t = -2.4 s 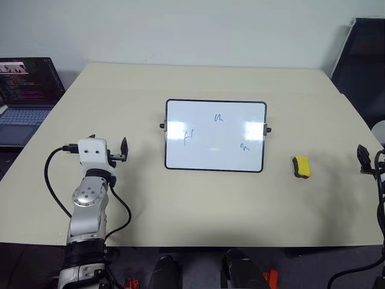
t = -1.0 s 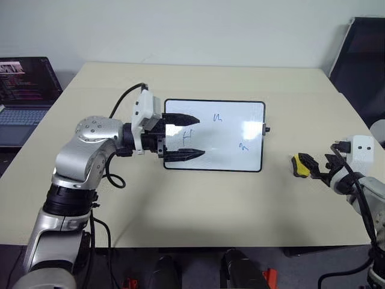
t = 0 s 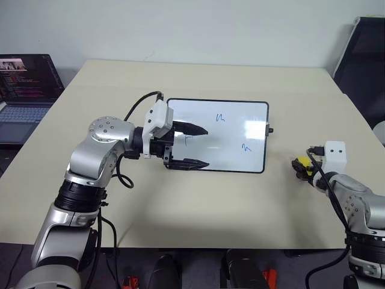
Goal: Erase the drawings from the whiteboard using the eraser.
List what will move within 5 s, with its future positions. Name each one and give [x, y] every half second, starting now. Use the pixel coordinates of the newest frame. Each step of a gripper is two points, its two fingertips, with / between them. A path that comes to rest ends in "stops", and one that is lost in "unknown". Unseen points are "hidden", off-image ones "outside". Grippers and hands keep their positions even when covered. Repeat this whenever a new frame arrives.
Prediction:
yellow and black eraser: [302, 167] [303, 167] [281, 142] [259, 141] [252, 144] [247, 153] [253, 150] [257, 150] [261, 151] [252, 141] [233, 119]
left gripper: [208, 132]/[209, 164] [197, 139]/[203, 167] [192, 144]/[201, 170] [195, 147]/[201, 173] [195, 149]/[200, 175] [193, 150]/[198, 176] [191, 150]/[197, 175] [187, 146]/[195, 170] [183, 142]/[193, 166] [180, 117]/[196, 139] [174, 114]/[191, 135]
right gripper: [292, 161]/[315, 158] [294, 160]/[309, 158] [270, 138]/[287, 137] [252, 142]/[266, 137] [246, 145]/[259, 139] [242, 155]/[254, 148] [248, 153]/[260, 145] [252, 153]/[264, 145] [256, 154]/[268, 145] [244, 144]/[257, 134] [227, 123]/[239, 114]

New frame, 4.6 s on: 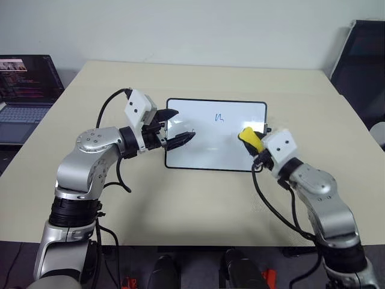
yellow and black eraser: [250, 140] [229, 114] [216, 124] [222, 117] [226, 117] [230, 117] [229, 135] [226, 160] [220, 157] [217, 150] [200, 128]
left gripper: [179, 112]/[196, 133] [173, 115]/[189, 136] [170, 122]/[186, 142] [170, 124]/[187, 144] [170, 126]/[187, 146] [170, 128]/[187, 148] [164, 131]/[180, 150] [142, 141]/[158, 160] [138, 148]/[155, 166] [139, 146]/[156, 163] [142, 151]/[158, 168]
right gripper: [243, 142]/[256, 132] [223, 118]/[235, 109] [211, 128]/[222, 119] [217, 121]/[228, 112] [221, 121]/[232, 112] [226, 122]/[236, 113] [223, 139]/[234, 129] [218, 164]/[227, 152] [212, 161]/[221, 149] [209, 154]/[217, 142] [196, 133]/[205, 123]

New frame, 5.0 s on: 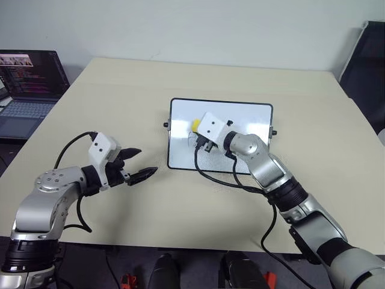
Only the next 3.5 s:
yellow and black eraser: [200, 128] [197, 129] [192, 144] [207, 139] [261, 139] [279, 150] [296, 161] [305, 166]
left gripper: [142, 151]/[158, 168] [149, 151]/[163, 170] [150, 148]/[164, 167] [159, 146]/[172, 167] [194, 139]/[203, 165] [218, 141]/[224, 169] [242, 144]/[245, 173] [241, 137]/[247, 165]
right gripper: [196, 133]/[205, 123] [194, 135]/[201, 123] [190, 150]/[194, 137] [204, 144]/[211, 132] [252, 139]/[267, 133] [268, 146]/[284, 143] [284, 153]/[301, 152] [291, 151]/[318, 152]

